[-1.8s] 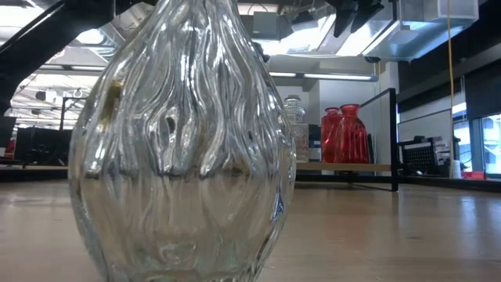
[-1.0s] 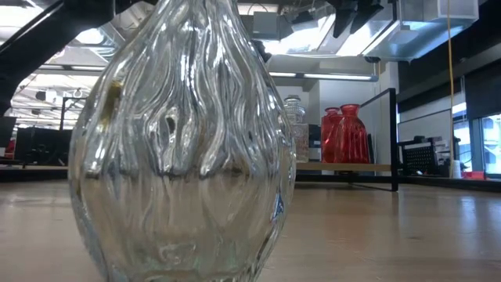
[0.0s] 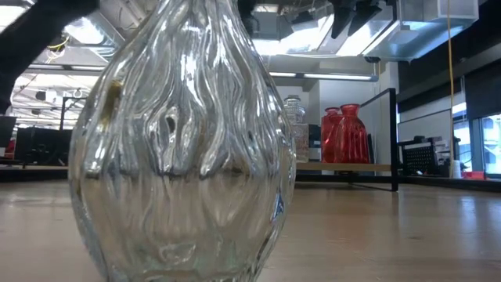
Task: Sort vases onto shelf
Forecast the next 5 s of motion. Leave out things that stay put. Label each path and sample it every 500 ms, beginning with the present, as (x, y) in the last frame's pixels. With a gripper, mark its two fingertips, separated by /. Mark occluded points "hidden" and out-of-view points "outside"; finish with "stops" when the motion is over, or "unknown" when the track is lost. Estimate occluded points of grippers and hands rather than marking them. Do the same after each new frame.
robot's left gripper: (224, 85)/(229, 80) outside outside outside outside outside outside (140, 18)/(140, 17) (200, 70)/(200, 70) (202, 107)/(202, 107) (201, 118)/(201, 118)
robot's right gripper: (335, 39)/(348, 38) (332, 37)/(344, 36) (316, 41)/(326, 39) (309, 53)/(318, 50) (306, 56)/(314, 53) (307, 58)/(315, 56) (306, 57)/(314, 55) (317, 62)/(323, 60) (330, 66)/(336, 64) (334, 67)/(341, 65) (334, 67)/(341, 65)

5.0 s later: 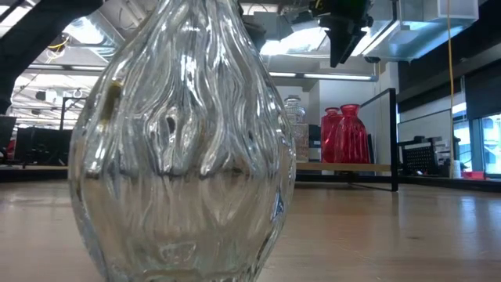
robot's left gripper: (201, 118)/(201, 118) (210, 120)/(210, 119) (209, 120)/(210, 119) (209, 120)/(210, 119) (213, 113)/(214, 113) (210, 112)/(211, 112) (208, 112)/(209, 111) (210, 105)/(211, 104) (230, 52)/(234, 47) outside outside
robot's right gripper: (334, 67)/(341, 65) (334, 67)/(341, 64) (334, 67)/(341, 64) (333, 67)/(341, 65) (333, 67)/(341, 65) (333, 67)/(340, 65) (333, 67)/(340, 65) (331, 67)/(339, 64) (330, 66)/(338, 64) (328, 66)/(334, 64) (322, 64)/(328, 63)

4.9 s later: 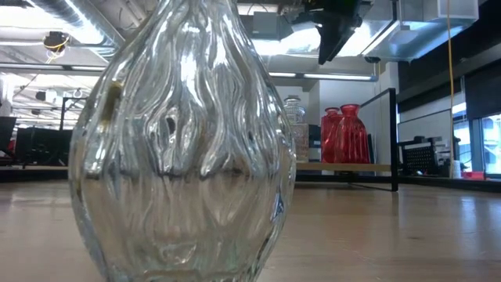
robot's left gripper: outside outside outside outside outside outside (121, 117)/(121, 116) (226, 72)/(227, 71) (229, 77)/(230, 77) (239, 102)/(240, 101) (253, 111)/(253, 110)
robot's right gripper: (322, 64)/(329, 62) (325, 65)/(331, 64) (319, 63)/(324, 62) (319, 63)/(324, 62) (319, 63)/(324, 62) (321, 64)/(326, 63) (330, 67)/(334, 65) (341, 55)/(344, 54) (340, 52)/(345, 51) (339, 52)/(343, 50) (336, 51)/(341, 50)

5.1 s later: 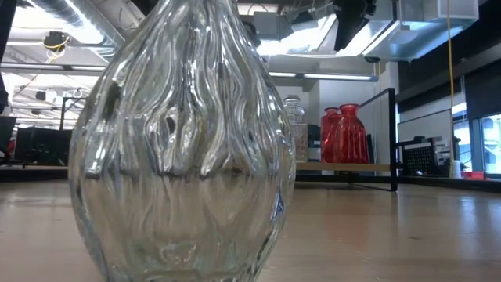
robot's left gripper: (252, 112)/(253, 111) (251, 116)/(254, 113) (253, 113)/(256, 110) (249, 114)/(258, 104) (254, 74)/(263, 60) (271, 104)/(275, 100) (264, 110)/(264, 110) (259, 113)/(260, 113) (259, 76)/(259, 76) (231, 71)/(231, 71) outside
robot's right gripper: (337, 51)/(342, 50) (337, 51)/(342, 50) (337, 51)/(341, 50) (337, 51)/(341, 50) (340, 57)/(345, 55) (340, 58)/(344, 58) (342, 59)/(345, 58) (342, 59)/(345, 58) (342, 59)/(345, 58) (339, 57)/(342, 58) outside/(337, 21)

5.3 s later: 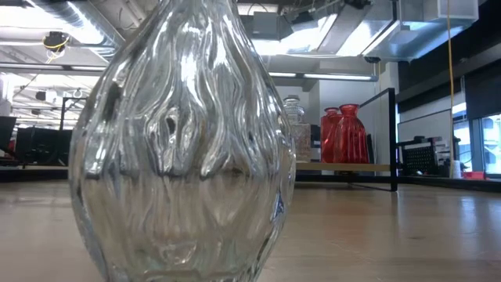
clear wavy teardrop vase: (182, 110) (182, 110) (182, 110) (182, 110) (182, 110) (182, 110) (182, 110) (237, 125) (251, 132) (201, 102) (188, 92)
robot's left gripper: outside outside outside outside (98, 27)/(98, 27) outside (130, 9)/(130, 9) (238, 74)/(238, 74) (265, 100)/(265, 100) outside outside
robot's right gripper: outside outside outside outside outside/(281, 0) outside/(260, 0) outside/(266, 27) outside/(231, 38) (209, 44)/(220, 69) (163, 43)/(178, 60) (182, 66)/(193, 73)

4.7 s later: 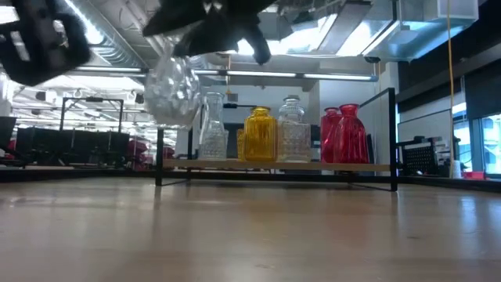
clear wavy teardrop vase: (171, 81) (199, 100) (205, 116) (203, 127) stops
robot's left gripper: outside (48, 3)/(48, 3) (53, 79)/(53, 79) (52, 89)/(52, 89) (51, 89)/(51, 89) (51, 90)/(51, 90) (66, 85)/(66, 85) (87, 59)/(87, 59) outside outside (135, 39)/(135, 39)
robot's right gripper: (159, 35)/(172, 48) (189, 74)/(200, 80) (196, 88)/(206, 94) (193, 102)/(203, 108) (193, 104)/(209, 113) (189, 80)/(204, 89) outside outside outside (414, 14)/(414, 14) (395, 52)/(395, 52)

